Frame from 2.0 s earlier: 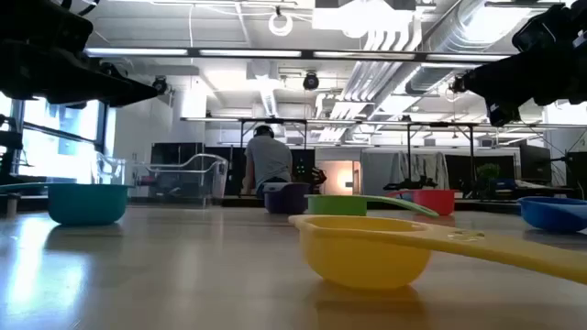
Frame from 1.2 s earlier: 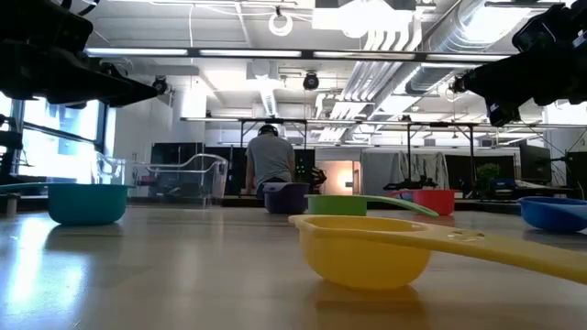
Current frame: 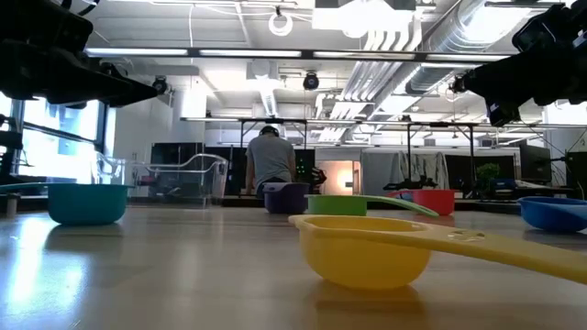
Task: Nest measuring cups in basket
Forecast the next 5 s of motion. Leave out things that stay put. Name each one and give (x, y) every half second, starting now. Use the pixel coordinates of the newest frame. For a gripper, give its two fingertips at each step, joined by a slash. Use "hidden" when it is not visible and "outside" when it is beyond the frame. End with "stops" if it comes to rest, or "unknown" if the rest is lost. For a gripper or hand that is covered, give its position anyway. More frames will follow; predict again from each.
robot's left gripper: (156, 92)/(131, 89) (156, 92)/(131, 89) (156, 96)/(134, 83) (160, 68)/(141, 31) (156, 12)/outside (155, 19)/outside outside outside (84, 1)/outside (38, 51)/outside (29, 102)/outside

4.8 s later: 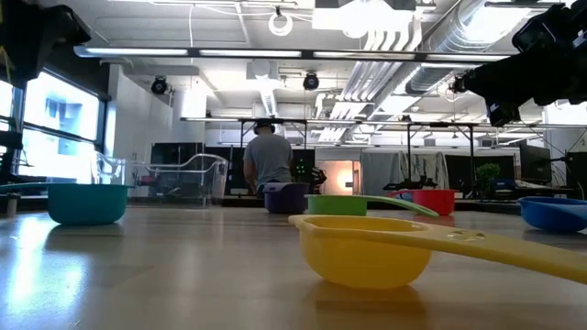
orange measuring cup: hidden hidden hidden hidden hidden hidden hidden (113, 65) (176, 84) (240, 104) (269, 113)
robot's left gripper: (29, 79)/outside (25, 131)/outside outside outside outside outside (97, 86)/(94, 83) (188, 96)/(186, 94) (247, 115)/(246, 114) (259, 118)/(259, 117) (262, 122)/(264, 120)

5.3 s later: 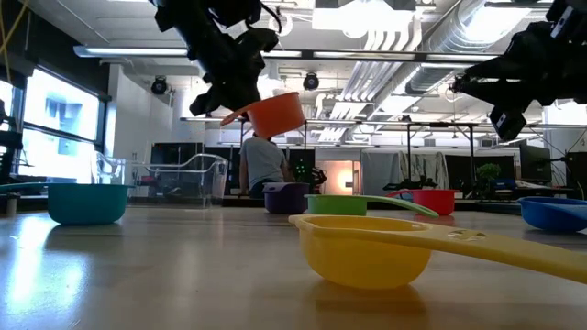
orange measuring cup: (272, 115) (277, 101) (283, 95) (282, 74) (286, 103) (291, 131) (288, 145) (285, 159) (283, 170) stops
robot's left gripper: (260, 123)/(262, 122) (265, 109)/(267, 107) (268, 104)/(271, 101) (269, 83)/(270, 81) (272, 109)/(274, 108) (276, 139)/(277, 138) (271, 164)/(273, 163) (266, 172)/(268, 171) (266, 172)/(269, 171) stops
robot's right gripper: (464, 76)/(459, 89) (456, 45)/(453, 58) (463, 26)/(460, 39) (464, 33)/(463, 45) (466, 36)/(467, 46) (466, 46)/(469, 55) (465, 50)/(468, 59) stops

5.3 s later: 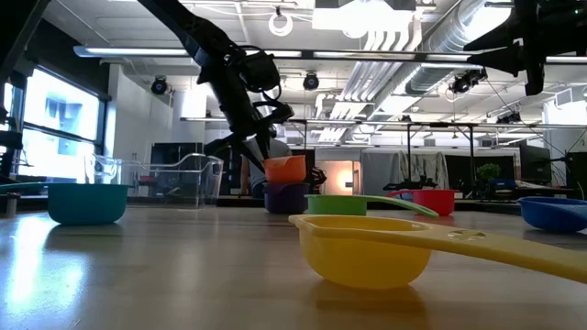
orange measuring cup: (284, 171) (285, 184) (285, 192) stops
robot's left gripper: (266, 172)/(270, 171) (265, 173)/(271, 170) (266, 173)/(273, 170) (255, 157)/(261, 154) (245, 162)/(251, 160) (246, 162)/(250, 160) (250, 160)/(252, 159) (248, 179)/(250, 179) (249, 190)/(252, 190) (261, 191)/(264, 191) (268, 188)/(271, 187)
robot's right gripper: (463, 50)/(466, 59) (463, 48)/(465, 58) (462, 50)/(465, 60) (455, 33)/(456, 42) (411, 32)/(417, 40) (371, 96)/(379, 103) (338, 139)/(347, 147) (321, 168)/(330, 176) (310, 187)/(319, 195) (307, 191)/(315, 198) (300, 189)/(309, 197)

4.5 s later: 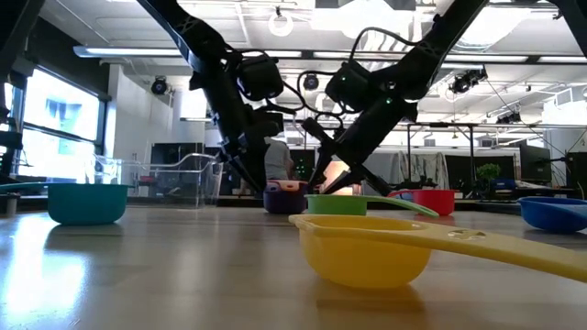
red measuring cup: (431, 202) (431, 202) (431, 202) (431, 202) (431, 202) (431, 202) (431, 202) (431, 202) (431, 202) (432, 201) (424, 186)
robot's left gripper: (261, 191)/(264, 191) (268, 188)/(271, 187) (272, 187)/(275, 186) (276, 187)/(279, 184) (273, 171)/(276, 168) (274, 124)/(276, 120) (267, 109)/(270, 105) (263, 112)/(266, 109) stops
robot's right gripper: (307, 191)/(315, 198) (300, 189)/(309, 197) (299, 188)/(308, 197) (314, 193)/(324, 201) (340, 164)/(350, 170) (398, 149)/(409, 152) (441, 164)/(451, 165) (445, 170)/(454, 171) (444, 191)/(454, 191) (451, 202)/(453, 201) (442, 187)/(442, 187)

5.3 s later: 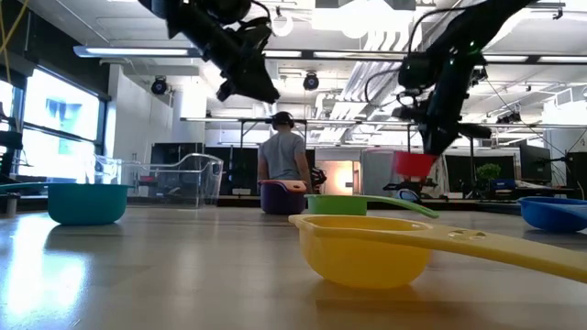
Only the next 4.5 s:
red measuring cup: (411, 163) (373, 109) (367, 101) (372, 109) (375, 113) stops
robot's left gripper: (276, 101)/(279, 97) (295, 83)/(298, 79) (311, 104)/(314, 99) (330, 135)/(333, 132) (331, 172)/(334, 169) (315, 185)/(318, 183) (296, 193)/(299, 192) (273, 197)/(275, 197) (269, 146)/(271, 146) (260, 168)/(263, 168)
robot's right gripper: (426, 165)/(426, 165) (385, 118)/(385, 118) (379, 112)/(379, 112) (386, 119)/(386, 119) (390, 122)/(390, 122) stops

